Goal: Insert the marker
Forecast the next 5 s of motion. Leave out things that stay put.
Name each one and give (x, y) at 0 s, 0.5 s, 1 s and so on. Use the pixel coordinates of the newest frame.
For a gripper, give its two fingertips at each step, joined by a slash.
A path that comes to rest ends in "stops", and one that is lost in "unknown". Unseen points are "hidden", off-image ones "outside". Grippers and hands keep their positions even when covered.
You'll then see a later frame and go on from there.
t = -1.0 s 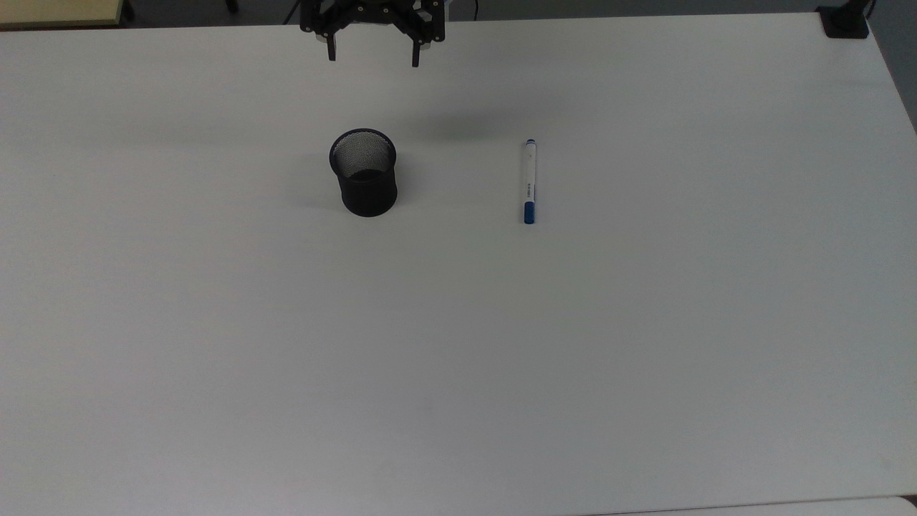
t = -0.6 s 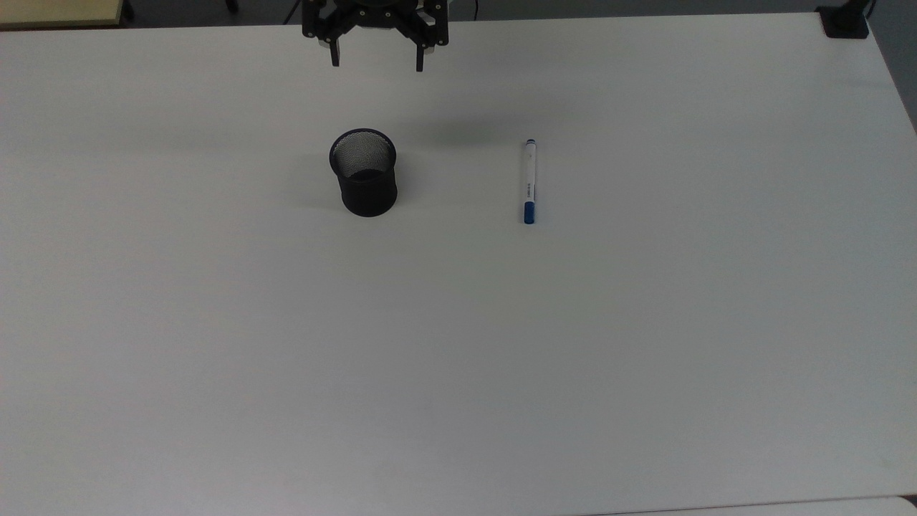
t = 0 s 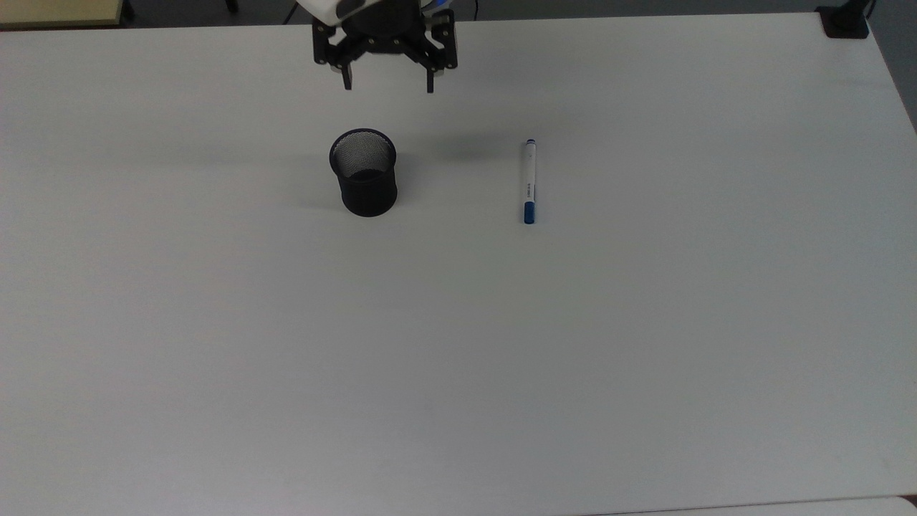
white marker with blue cap: (530, 182) (530, 182) (530, 182) (530, 182) (533, 182) (526, 197) (421, 177) (343, 172) (353, 173) (361, 175) (364, 174)
gripper: (354, 86)/(427, 88) (428, 117)/(495, 116) (490, 157)/(552, 159) (517, 205)/(551, 207) (529, 210)/(539, 211) (520, 219)/(530, 220) (409, 190)/(421, 193) (321, 184)/(332, 188) (323, 183)/(338, 189) (316, 176)/(358, 191) (361, 121)/(422, 129)

